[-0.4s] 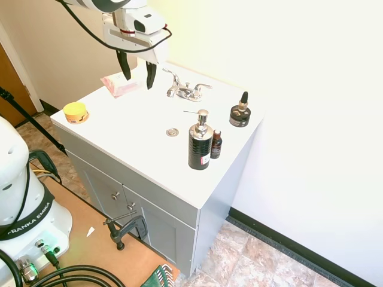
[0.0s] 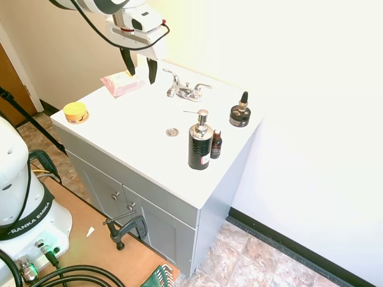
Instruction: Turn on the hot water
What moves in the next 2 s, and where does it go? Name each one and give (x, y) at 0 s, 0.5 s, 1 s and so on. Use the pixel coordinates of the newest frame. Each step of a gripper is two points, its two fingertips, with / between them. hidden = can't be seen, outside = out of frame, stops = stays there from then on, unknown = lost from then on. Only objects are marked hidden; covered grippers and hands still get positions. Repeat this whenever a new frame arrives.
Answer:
robot gripper: (133, 75)/(151, 83) (155, 63)/(172, 69) (165, 64)/(180, 69) (168, 69)/(182, 74) (166, 79)/(180, 83)

